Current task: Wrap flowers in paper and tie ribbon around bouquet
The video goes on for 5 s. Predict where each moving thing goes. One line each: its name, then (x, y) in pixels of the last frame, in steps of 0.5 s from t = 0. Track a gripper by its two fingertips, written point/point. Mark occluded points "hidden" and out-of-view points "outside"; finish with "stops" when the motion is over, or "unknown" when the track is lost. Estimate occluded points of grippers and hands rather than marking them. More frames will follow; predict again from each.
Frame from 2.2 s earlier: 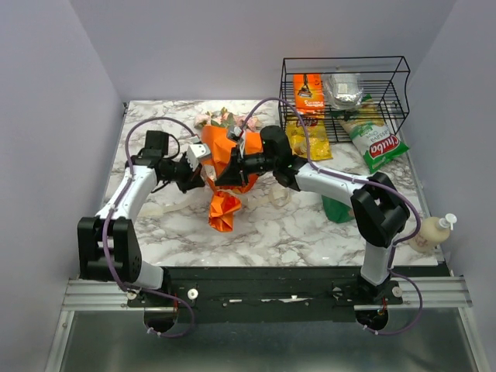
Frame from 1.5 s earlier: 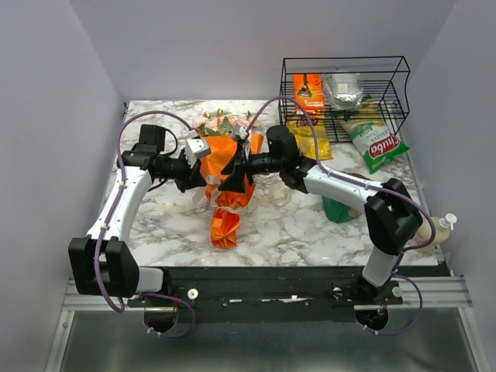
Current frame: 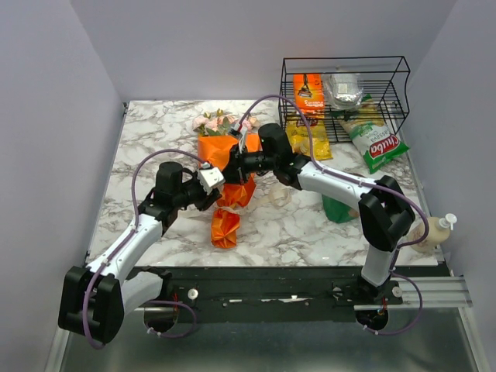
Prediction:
cream ribbon: (234, 202) (234, 202) (239, 202) (237, 203) (240, 197) (238, 194) (223, 187) (229, 202) stops
robot's left gripper: (216, 185)/(223, 195) (223, 194)/(223, 194) (222, 199)/(222, 199) (223, 204)/(223, 204) (223, 205)/(223, 205) (223, 205)/(223, 205) (223, 207)/(223, 207) stops
robot's right gripper: (215, 181)/(215, 181) (217, 180)/(223, 174) (275, 165)/(292, 165) (286, 195)/(286, 195) (253, 166)/(253, 166) (242, 166)/(242, 166) (200, 145)/(200, 145) (216, 157)/(229, 152) (228, 189)/(239, 185) (224, 194)/(234, 189) (217, 200)/(226, 196)

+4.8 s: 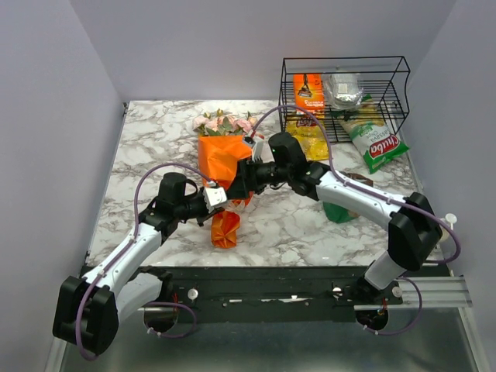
cream ribbon: (229, 203) (229, 203) (228, 203) (217, 204) (214, 204) (213, 205) (210, 204) (210, 202) (231, 209) (237, 211) (236, 211)
robot's left gripper: (225, 209)/(225, 209) (226, 209)/(226, 209) (224, 203)/(228, 215) (214, 190)/(218, 214) (195, 193)/(198, 211) (203, 207)/(203, 208) (188, 184)/(188, 184) (201, 180)/(201, 180) (244, 226)/(244, 226) (268, 211)/(268, 211) (269, 197)/(267, 226)
robot's right gripper: (224, 197)/(233, 191) (217, 200)/(222, 198) (221, 202)/(221, 202) (227, 196)/(227, 196) (228, 194)/(228, 194) (229, 193)/(229, 193) (229, 189)/(229, 189) (222, 182)/(222, 182) stops

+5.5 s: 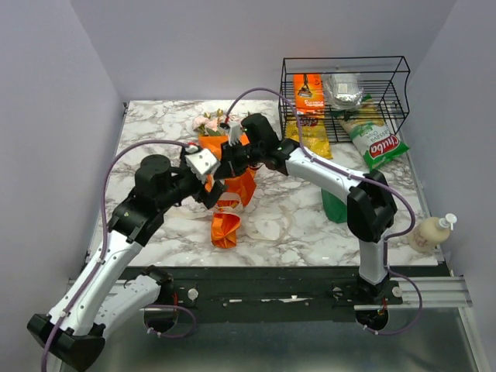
cream ribbon: (235, 211) (236, 213) (237, 214) (237, 215) (241, 215) stops
robot's left gripper: (212, 164)/(230, 186) (167, 172)/(189, 172) (165, 172)/(185, 170) (201, 184)/(208, 195) (217, 205)/(217, 217) (218, 212)/(218, 212) (222, 199)/(222, 199) (225, 194)/(225, 194) (228, 194)/(228, 194) (227, 199)/(227, 199) (227, 198)/(227, 198)
robot's right gripper: (214, 178)/(214, 178) (195, 194)/(200, 190) (192, 196)/(205, 179) (218, 188)/(226, 179) (225, 196)/(233, 192) (231, 201)/(232, 200) (230, 200)/(230, 200) (225, 207)/(229, 204) (233, 201)/(245, 192) (242, 175)/(242, 175) (245, 191)/(246, 191)

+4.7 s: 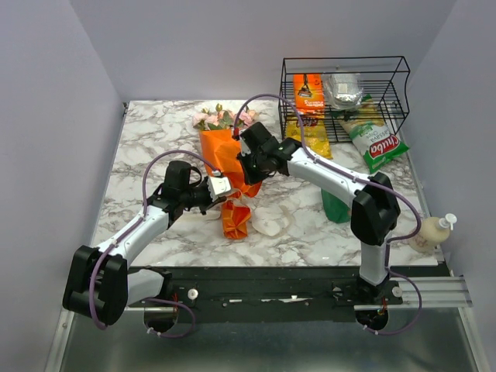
robot's left gripper: (227, 199)/(227, 199) (227, 198)/(227, 198) (228, 198)/(228, 198) (224, 199)/(224, 199) (225, 194)/(225, 194) (219, 190)/(224, 204) (201, 188)/(208, 207) (206, 195)/(209, 209) (205, 203)/(205, 203) (194, 199)/(194, 199) (190, 192)/(190, 192)
robot's right gripper: (246, 183)/(246, 183) (241, 196)/(242, 196) (234, 200)/(237, 199) (225, 196)/(231, 193) (225, 198)/(228, 196) (230, 193)/(230, 193) (232, 188)/(232, 188) (232, 183)/(232, 183) (244, 175)/(244, 175) (273, 201)/(273, 201) (284, 217)/(284, 217)

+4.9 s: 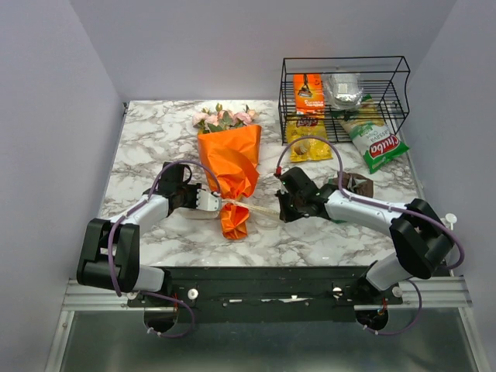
flower bouquet in orange paper: (229, 162) (229, 162) (228, 163) (227, 163) (225, 163) (225, 163) (226, 163) (226, 163) (226, 163) (229, 170) (230, 174)
cream ribbon: (236, 208) (237, 208) (237, 208) (237, 208) (233, 204) (228, 206) (228, 206) (228, 206) (228, 206) (229, 213) (229, 217)
robot's right gripper: (283, 216)/(283, 216) (286, 218)/(286, 218) (288, 222)/(288, 222) (289, 220)/(289, 220) (283, 201)/(283, 201) (267, 205)/(280, 195) (252, 229)/(258, 218) (245, 229)/(251, 217) (247, 222)/(247, 222) (264, 240)/(264, 240) (270, 248)/(270, 248)

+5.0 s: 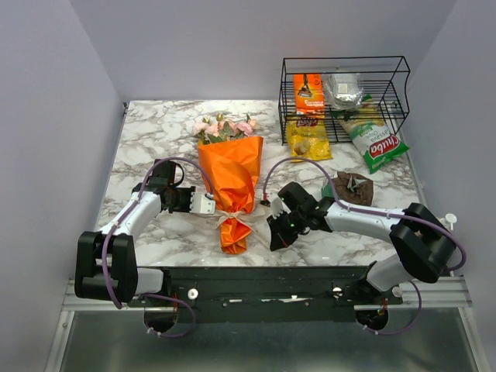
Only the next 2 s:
robot's left gripper: (189, 202)/(189, 202) (191, 203)/(190, 207) (189, 195)/(187, 221) (162, 184)/(187, 192) (160, 198)/(185, 197)
robot's right gripper: (271, 248)/(271, 248) (274, 253)/(276, 251) (270, 226)/(284, 214) (297, 183)/(316, 178) (306, 182)/(327, 178)

